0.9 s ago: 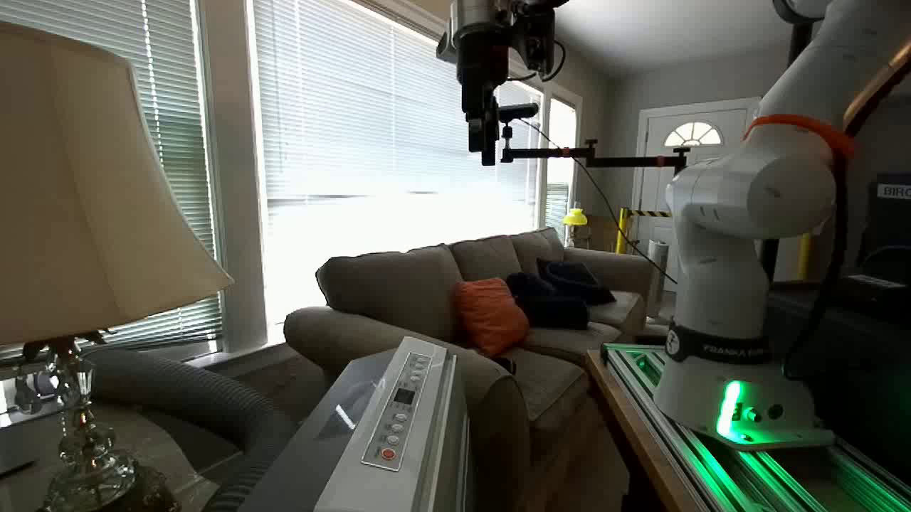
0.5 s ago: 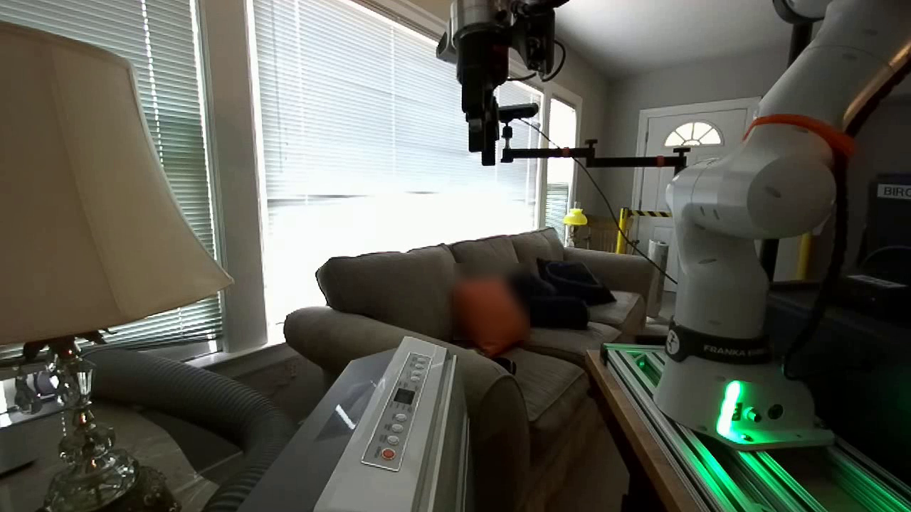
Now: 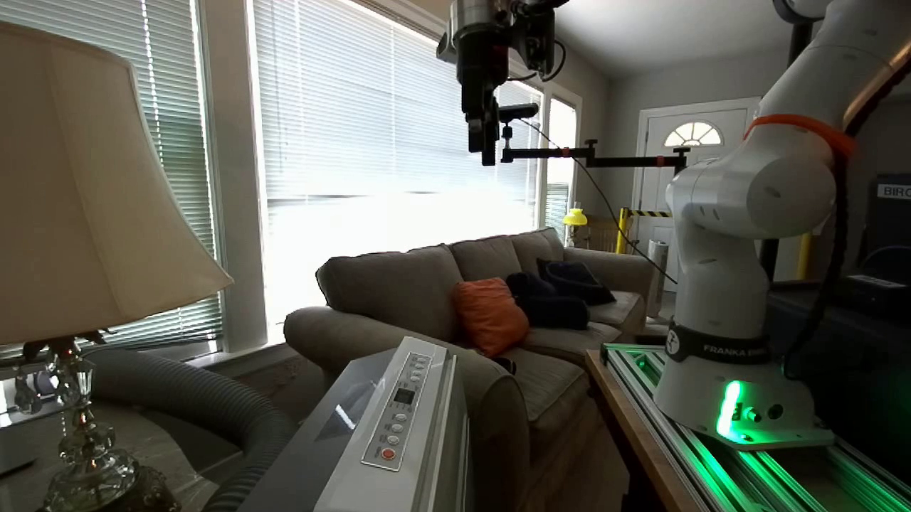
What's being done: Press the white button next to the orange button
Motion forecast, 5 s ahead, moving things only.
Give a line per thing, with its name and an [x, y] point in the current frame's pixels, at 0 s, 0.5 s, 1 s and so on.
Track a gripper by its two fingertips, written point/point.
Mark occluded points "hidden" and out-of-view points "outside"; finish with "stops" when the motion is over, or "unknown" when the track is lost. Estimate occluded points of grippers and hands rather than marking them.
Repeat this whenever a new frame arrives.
gripper: [488, 166]/[478, 154] [442, 191]/[422, 189] [408, 248]/[396, 254] [398, 292]/[397, 292] [399, 329]/[399, 330] [392, 370]/[391, 371] [388, 392]/[388, 392] [390, 391]/[390, 391] [398, 405]/[398, 405] [394, 422]/[394, 422] [397, 432]/[397, 432]

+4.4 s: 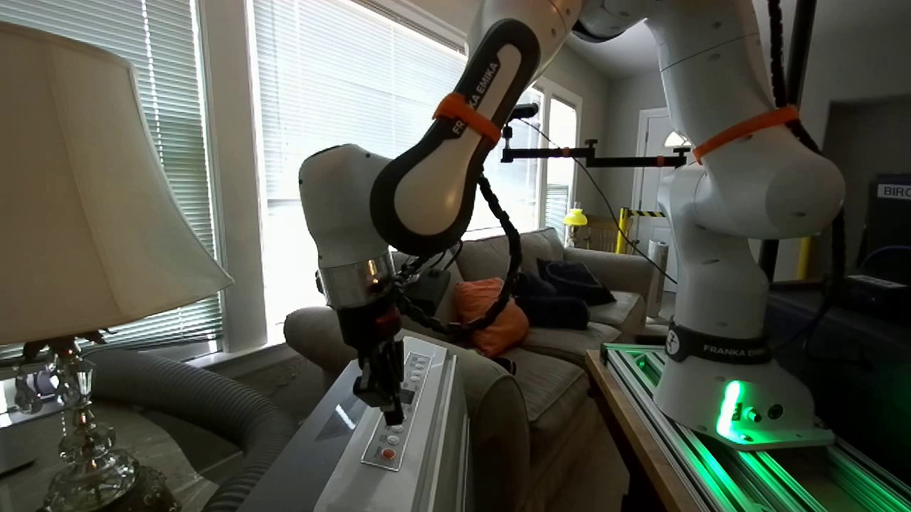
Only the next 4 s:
gripper: [395, 420]/[395, 420] [396, 430]/[396, 430] [398, 432]/[397, 433] [401, 435]/[400, 435] [400, 435]/[400, 436] [400, 436]/[399, 436] [393, 414]/[393, 414] [424, 374]/[421, 380] [457, 312]/[446, 328]

